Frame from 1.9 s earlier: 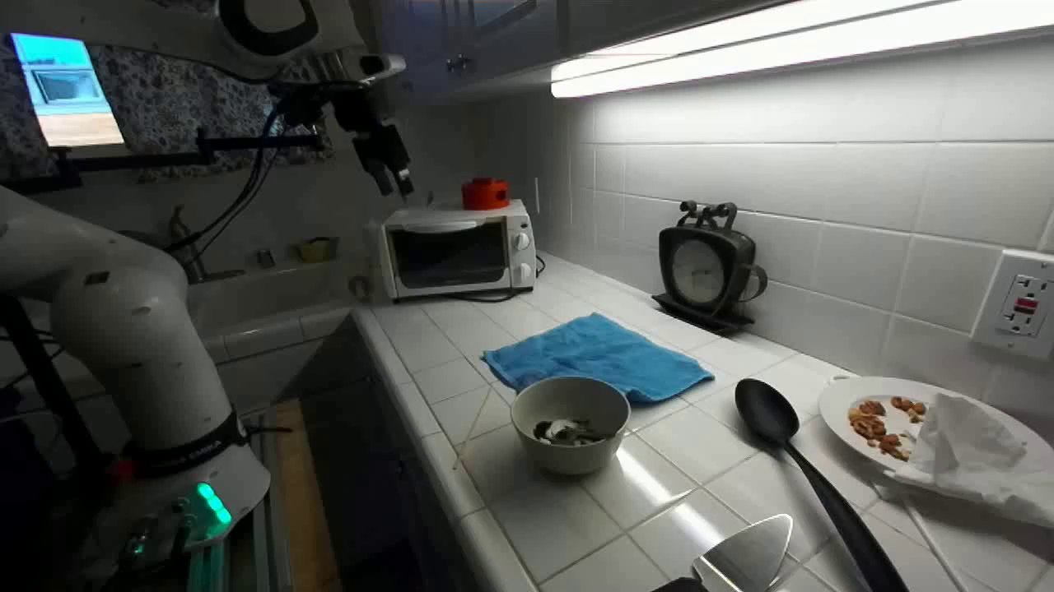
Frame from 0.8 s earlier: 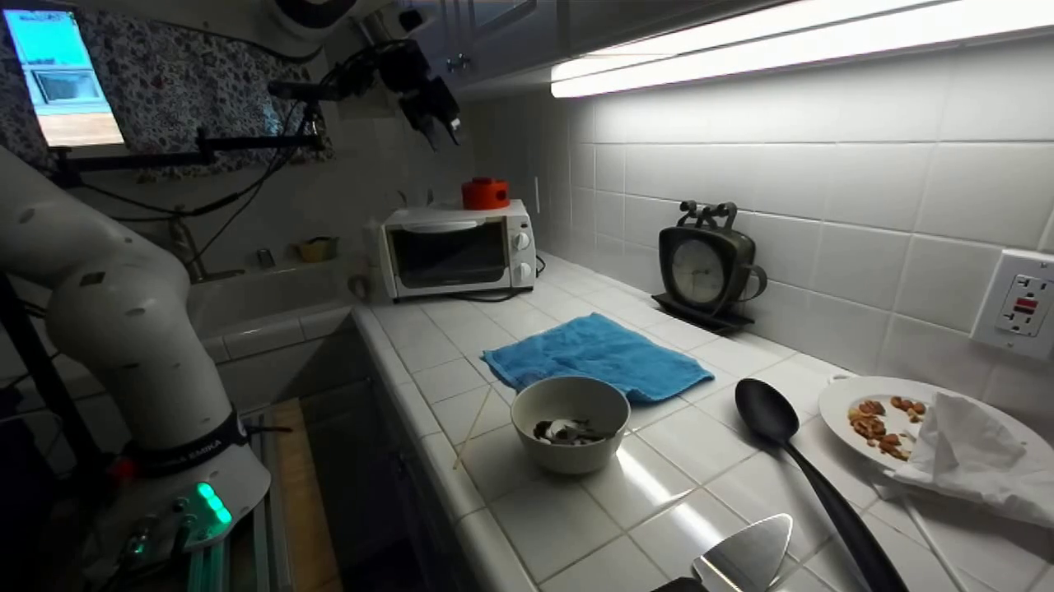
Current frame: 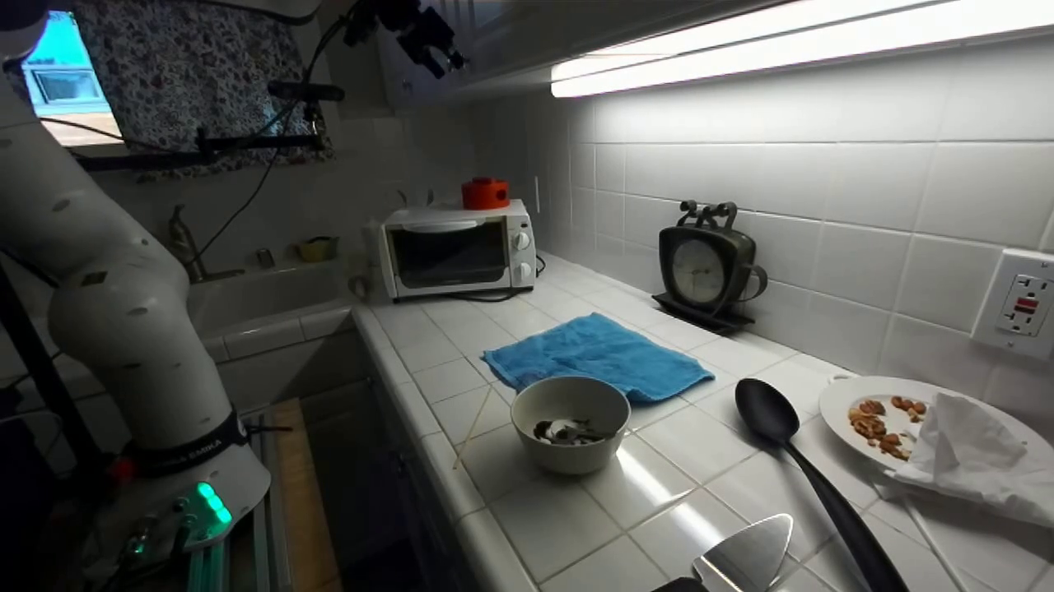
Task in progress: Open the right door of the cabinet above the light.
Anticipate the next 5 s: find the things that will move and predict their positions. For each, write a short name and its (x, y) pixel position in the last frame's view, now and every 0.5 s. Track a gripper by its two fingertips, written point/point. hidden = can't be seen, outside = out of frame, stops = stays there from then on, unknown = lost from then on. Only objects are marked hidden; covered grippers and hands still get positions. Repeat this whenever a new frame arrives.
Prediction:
white cabinet door with round knob: (512, 33) (512, 33) (512, 33) (512, 33) (512, 33) (512, 33) (512, 33) (507, 35) (497, 35) (486, 35) (475, 35)
gripper: (462, 63)/(444, 74) (480, 46)/(462, 60) (477, 49)/(462, 61) (476, 65)/(465, 76) (472, 56)/(461, 68) (470, 58)/(465, 65) (468, 58)/(464, 64) (459, 57)/(454, 65) (442, 58)/(435, 65) (423, 57)/(415, 65) (403, 57)/(392, 64)

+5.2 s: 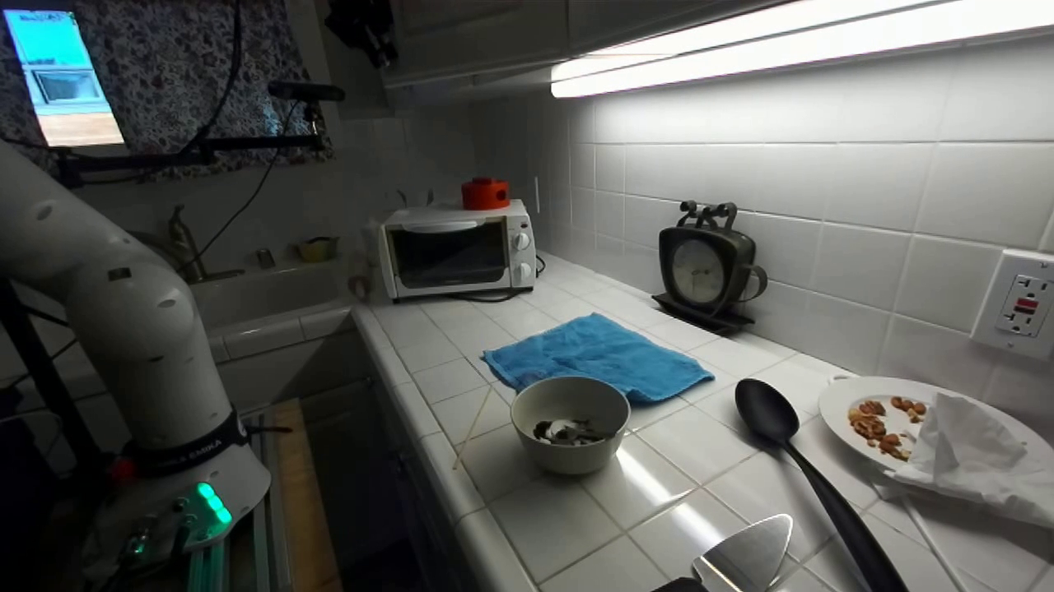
white cabinet door with round knob: (471, 35) (462, 35) (452, 35) (444, 34) (435, 33) (429, 33) stops
gripper: (394, 57)/(383, 64) (382, 55)/(369, 63) (367, 53)/(353, 60) (351, 50)/(334, 57) (338, 45)/(319, 52) (324, 33)/(286, 45) outside/(201, 10) outside/(197, 4) outside/(214, 16) outside/(235, 15) outside/(238, 7)

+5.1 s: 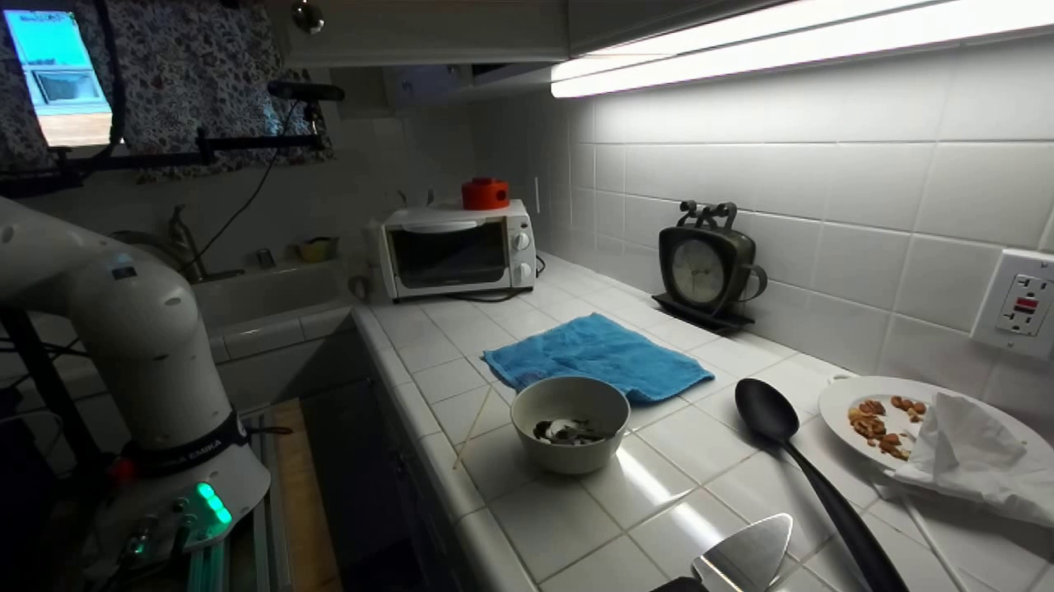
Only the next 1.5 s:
gripper: outside/(237, 4) outside outside/(302, 15) (361, 5)/(347, 36)

